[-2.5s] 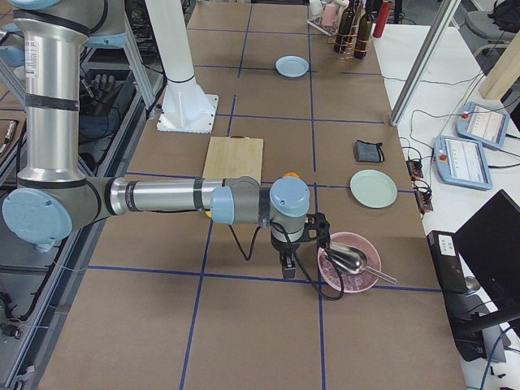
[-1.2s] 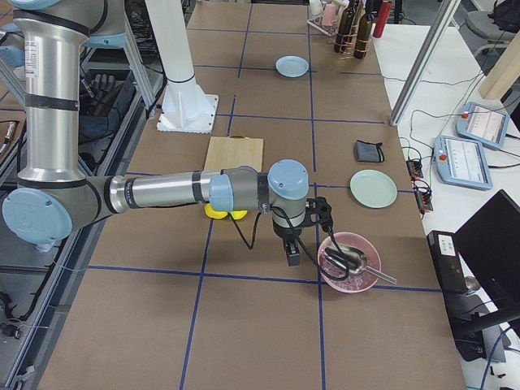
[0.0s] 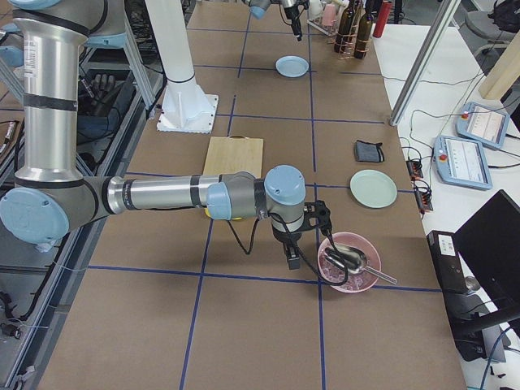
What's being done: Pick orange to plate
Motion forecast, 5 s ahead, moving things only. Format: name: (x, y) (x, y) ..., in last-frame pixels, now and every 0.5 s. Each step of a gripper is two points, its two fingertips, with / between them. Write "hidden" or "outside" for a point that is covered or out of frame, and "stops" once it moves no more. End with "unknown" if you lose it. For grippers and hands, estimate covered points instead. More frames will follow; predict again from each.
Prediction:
light blue plate: (292, 67) (292, 67) (292, 67) (294, 70) (298, 74) (296, 88) (293, 103) (291, 116) stops
robot's left gripper: (300, 38)/(298, 42) (291, 56)/(291, 59) (290, 59)/(290, 61) (290, 60)/(290, 60) (297, 64)/(297, 64) (296, 91)/(296, 91) (292, 103)/(292, 103) (291, 104)/(291, 105) (292, 97)/(291, 102) (308, 52)/(302, 59) (314, 11)/(308, 18)
robot's right gripper: (286, 236)/(293, 264) (286, 236)/(292, 264) (286, 236)/(292, 264) (286, 236)/(292, 265) (286, 237)/(291, 265) (286, 238)/(291, 266) (285, 238)/(291, 267) (285, 238)/(290, 267) (284, 237)/(290, 266) (287, 234)/(293, 262) (291, 226)/(298, 253)

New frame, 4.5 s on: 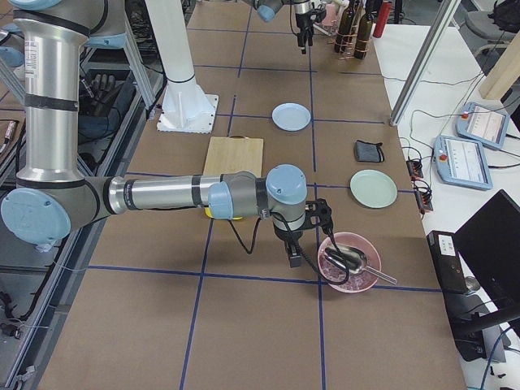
orange: hidden hidden (291, 182) (291, 182) (291, 182) (291, 182) (291, 182) (291, 182) (293, 175) (297, 162) (300, 149)
robot's left gripper: (308, 49)/(302, 57) (314, 9)/(308, 16) outside outside stops
robot's right gripper: (287, 234)/(294, 262) (292, 225)/(299, 252) (302, 190)/(309, 214) (299, 167)/(307, 188) (295, 162)/(301, 179) (293, 170)/(299, 186) (291, 171)/(296, 188) (289, 175)/(294, 191) (287, 177)/(293, 193) (291, 172)/(295, 186) (300, 141)/(303, 153)

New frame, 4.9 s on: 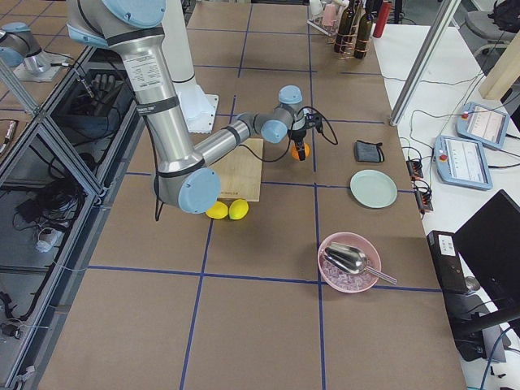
orange: (301, 151) (297, 136) (294, 122) (292, 115) stops
robot's right gripper: (299, 146)/(302, 159) (302, 114)/(302, 126) (296, 112)/(295, 123) (292, 113)/(291, 123) (296, 106)/(296, 118) (315, 115)/(318, 129) (330, 160)/(342, 178) (310, 234)/(321, 259) (280, 269)/(284, 299) (279, 265)/(283, 296) (281, 262)/(284, 292)

